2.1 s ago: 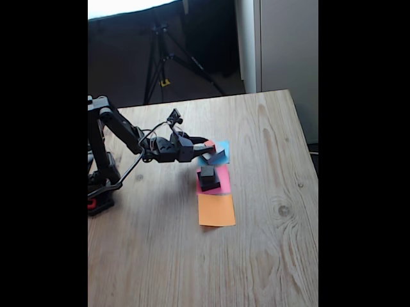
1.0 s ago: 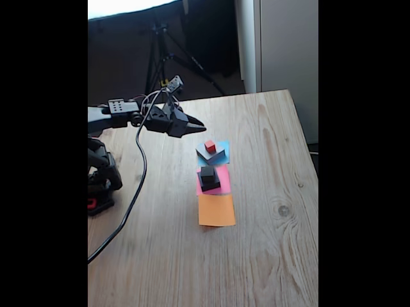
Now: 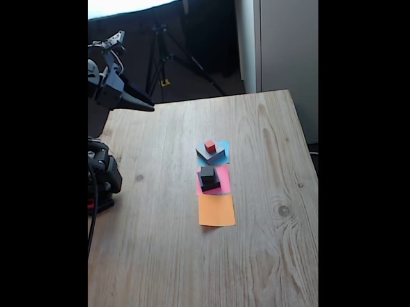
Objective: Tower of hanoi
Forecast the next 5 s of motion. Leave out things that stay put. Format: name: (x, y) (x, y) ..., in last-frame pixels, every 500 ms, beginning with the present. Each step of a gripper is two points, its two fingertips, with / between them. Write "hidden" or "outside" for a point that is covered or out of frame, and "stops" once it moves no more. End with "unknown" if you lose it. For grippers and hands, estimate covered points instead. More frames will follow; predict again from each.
small black cube: (208, 174) (208, 174) (208, 174) (208, 174) (208, 174) (208, 174) (208, 174) (208, 174) (208, 173) (206, 159) (204, 144)
black robot gripper: (154, 110)/(154, 106) (174, 142)/(175, 131) (192, 164)/(192, 148) (202, 175)/(201, 155) (206, 180)/(204, 158) (208, 180)/(206, 160) (210, 181)/(208, 161) (210, 180)/(208, 164) (210, 180)/(208, 167) (209, 166)/(207, 153) (208, 152)/(205, 140)

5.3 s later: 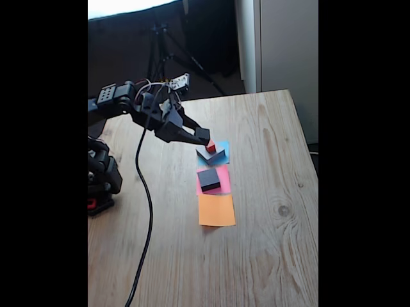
small black cube: (202, 135) (188, 135) (173, 136) (190, 180) (201, 191) (210, 200) (210, 203) (210, 207) stops
black robot gripper: (207, 144)/(204, 132) (192, 146)/(190, 131) (177, 147)/(176, 130) (194, 190)/(193, 174) (205, 200)/(204, 183) (215, 208)/(213, 191) (215, 211)/(212, 194) (215, 214)/(212, 198) (215, 216)/(215, 198) (215, 201)/(218, 177) (199, 170)/(199, 165)

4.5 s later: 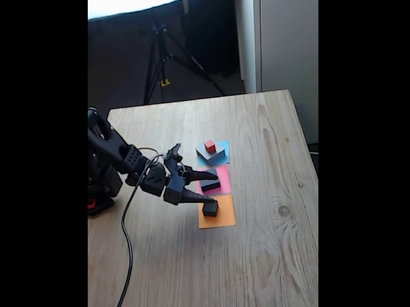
black robot gripper: (215, 201)/(218, 177) (199, 170)/(199, 165) (178, 145)/(178, 140) (158, 119)/(156, 115) (177, 143)/(173, 132) (197, 152)/(189, 136) (204, 152)/(194, 137) (210, 152)/(200, 138) (214, 152)/(204, 138) (216, 151)/(207, 137) (218, 150)/(210, 139)

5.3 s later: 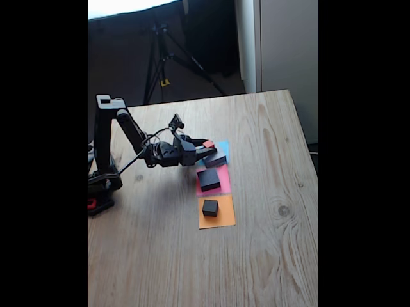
small red cube: (209, 146) (208, 145) (208, 145) (208, 137) (204, 127) (184, 108) (165, 103) (175, 139) (184, 174) (197, 186) (202, 194)
black robot gripper: (217, 150)/(211, 141) (217, 149)/(210, 141) (216, 148)/(209, 139) (216, 141)/(209, 133) (211, 132)/(205, 123) (190, 116)/(186, 105) (172, 113)/(168, 100) (180, 149)/(180, 137) (188, 185)/(192, 175) (202, 195)/(206, 186) (209, 203)/(212, 193)

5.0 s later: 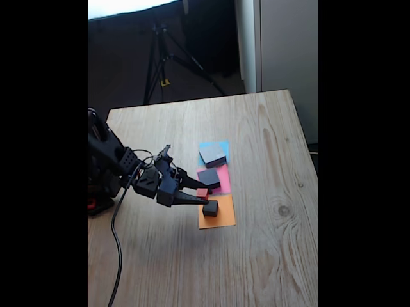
small red cube: (202, 194) (204, 198) (206, 198) (206, 201) (208, 202) stops
black robot gripper: (209, 203)/(212, 193) (211, 205)/(214, 196) (212, 206)/(216, 196) (212, 208)/(216, 198) (215, 209)/(219, 197) (215, 207)/(220, 190) (215, 197)/(219, 178) (206, 178)/(207, 172) (181, 157)/(181, 151) (156, 137)/(156, 130) (167, 155)/(167, 139)

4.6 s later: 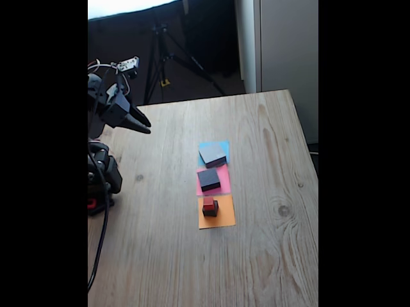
flat black square block: (209, 180) (209, 180) (209, 180) (209, 180) (209, 180) (209, 180) (209, 180) (209, 180) (208, 179) (209, 178) (211, 171)
black robot gripper: (151, 132)/(151, 126) (172, 161)/(171, 143) (190, 182)/(187, 157) (197, 184)/(195, 160) (199, 187)/(197, 162) (201, 190)/(199, 165) (207, 190)/(203, 166) (209, 190)/(205, 166) (210, 189)/(206, 167) (211, 188)/(207, 168) (212, 181)/(208, 162)

